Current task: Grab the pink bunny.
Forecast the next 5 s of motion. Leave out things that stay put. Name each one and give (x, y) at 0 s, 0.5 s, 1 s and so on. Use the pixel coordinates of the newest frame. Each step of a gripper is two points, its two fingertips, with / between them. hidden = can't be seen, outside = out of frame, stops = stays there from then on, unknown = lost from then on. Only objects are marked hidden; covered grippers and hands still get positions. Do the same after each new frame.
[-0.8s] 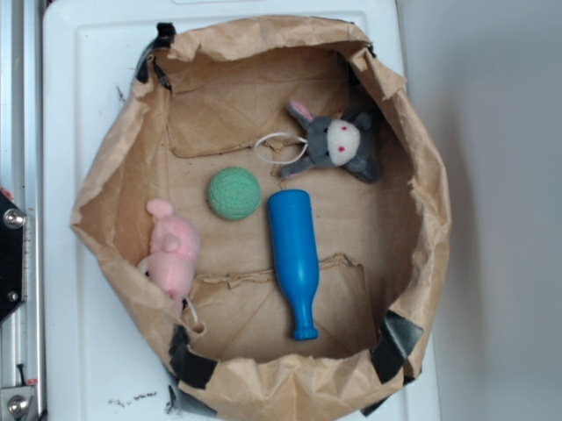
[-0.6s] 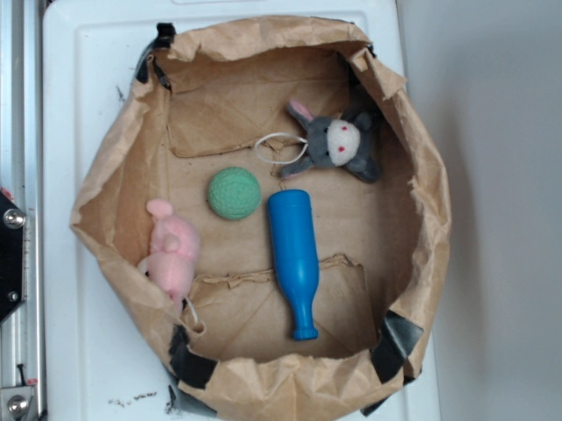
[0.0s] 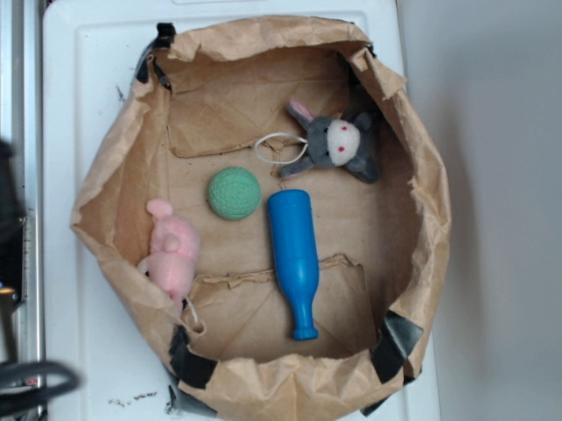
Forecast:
robot gripper: outside (182, 239)/(193, 158) (185, 236)/(199, 158) (182, 239)/(199, 161) (179, 246)/(189, 175) (194, 259)/(195, 195) (199, 271)/(177, 206) (182, 276)/(153, 208) (186, 272)/(153, 203) (186, 274)/(156, 208) (208, 280)/(178, 219)

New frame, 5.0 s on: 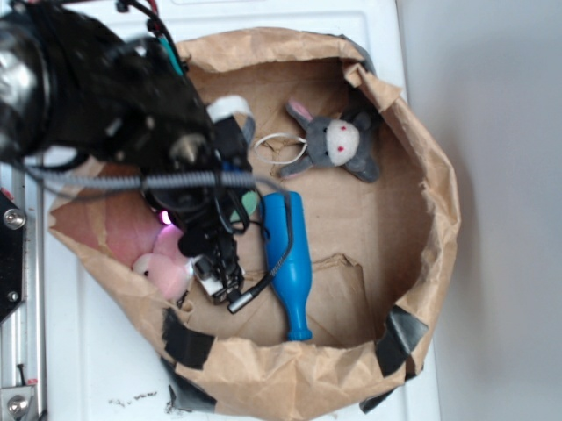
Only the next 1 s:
pink plush bunny: (165, 257) (154, 253) (142, 248)
robot gripper: (208, 280)/(178, 219) (193, 279)/(169, 220) (179, 278)/(160, 220)

